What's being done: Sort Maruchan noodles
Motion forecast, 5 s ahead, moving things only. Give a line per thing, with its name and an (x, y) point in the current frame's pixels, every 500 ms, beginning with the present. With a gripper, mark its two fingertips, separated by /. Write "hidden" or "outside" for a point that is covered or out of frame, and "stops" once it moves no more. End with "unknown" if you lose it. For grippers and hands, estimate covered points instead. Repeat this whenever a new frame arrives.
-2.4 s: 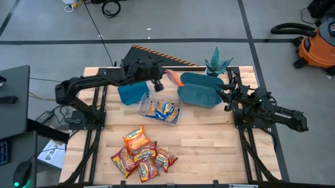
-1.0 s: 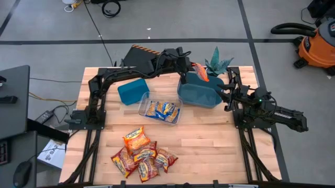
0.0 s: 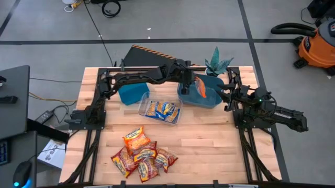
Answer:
orange Maruchan noodle packet: (200, 87) (197, 91) (188, 94) stops
orange Maruchan noodle packet: (136, 140) (136, 140) (136, 140) (136, 140) (136, 140) (136, 140) (136, 140) (135, 141) (135, 142) (137, 136) (151, 120)
robot's left gripper: (197, 79)/(197, 79) (195, 80)/(195, 82) (184, 83)/(183, 88) (163, 108)/(163, 113) (146, 128)/(146, 134) (136, 130)/(138, 135) (141, 123)/(144, 127) (141, 126)/(144, 129) (141, 129)/(142, 130) (142, 128)/(142, 128) (157, 116)/(157, 116)

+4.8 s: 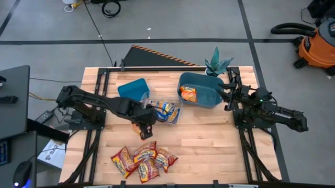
orange Maruchan noodle packet: (140, 127) (167, 109) (175, 102) (183, 96) (190, 90) (191, 92) stops
robot's left gripper: (150, 125)/(150, 125) (174, 97)/(174, 98) (192, 75)/(192, 75) (197, 78)/(197, 78) (192, 82)/(192, 82) (192, 87)/(192, 87) (187, 82)/(188, 87) (176, 99)/(175, 104) (168, 127)/(167, 133) (154, 144)/(154, 150) (143, 149)/(143, 154)

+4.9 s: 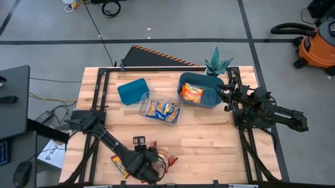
dark red Maruchan noodle packet: (125, 162) (125, 162) (125, 162) (125, 162) (125, 163) (125, 163) (122, 150) (127, 125) (132, 103) (131, 92) (131, 92)
robot's left gripper: (143, 149)/(144, 155) (135, 144)/(135, 145) (124, 137)/(125, 138) (125, 144)/(131, 148) (125, 151)/(130, 154) (126, 153)/(127, 153) (123, 141)/(123, 141) (125, 116)/(125, 116) (127, 93)/(128, 93) (130, 78)/(130, 78) (131, 86)/(131, 86)

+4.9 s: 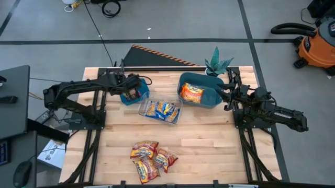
robot's left gripper: (130, 84)/(130, 84) (136, 85)/(136, 85) (139, 82)/(141, 85) (133, 83)/(136, 86) (132, 84)/(135, 88) (123, 86)/(126, 91) (123, 89)/(126, 93) (127, 121)/(130, 125) (129, 159)/(132, 162) (128, 158)/(133, 162) (129, 154)/(134, 159)

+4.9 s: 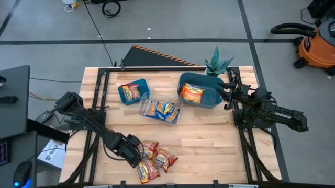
dark red Maruchan noodle packet: (144, 150) (146, 149) (136, 136) (133, 116) (137, 93) (138, 84) (136, 90) stops
robot's left gripper: (129, 154)/(134, 160) (133, 152)/(135, 154) (129, 139)/(129, 139) (123, 109)/(123, 110) (134, 85)/(134, 85) (134, 83)/(134, 84) (124, 90)/(125, 91) (125, 80)/(129, 85) (130, 84)/(133, 87) (133, 80)/(136, 83) (134, 79)/(137, 82)

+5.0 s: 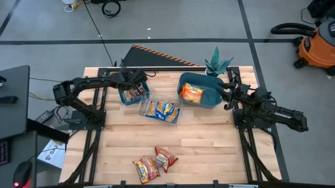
dark red Maruchan noodle packet: (147, 170) (147, 170) (147, 170) (147, 170) (147, 170) (147, 170) (148, 170) (148, 170) (142, 154) (135, 133) (127, 113)
robot's left gripper: (134, 79)/(137, 82) (133, 79)/(136, 82) (142, 112)/(144, 116) (137, 145)/(139, 149) (131, 161)/(133, 165) (132, 159)/(132, 164) (134, 161)/(134, 167) (134, 163)/(135, 166) (132, 156)/(132, 156) (128, 136)/(128, 136) (123, 109)/(123, 109)

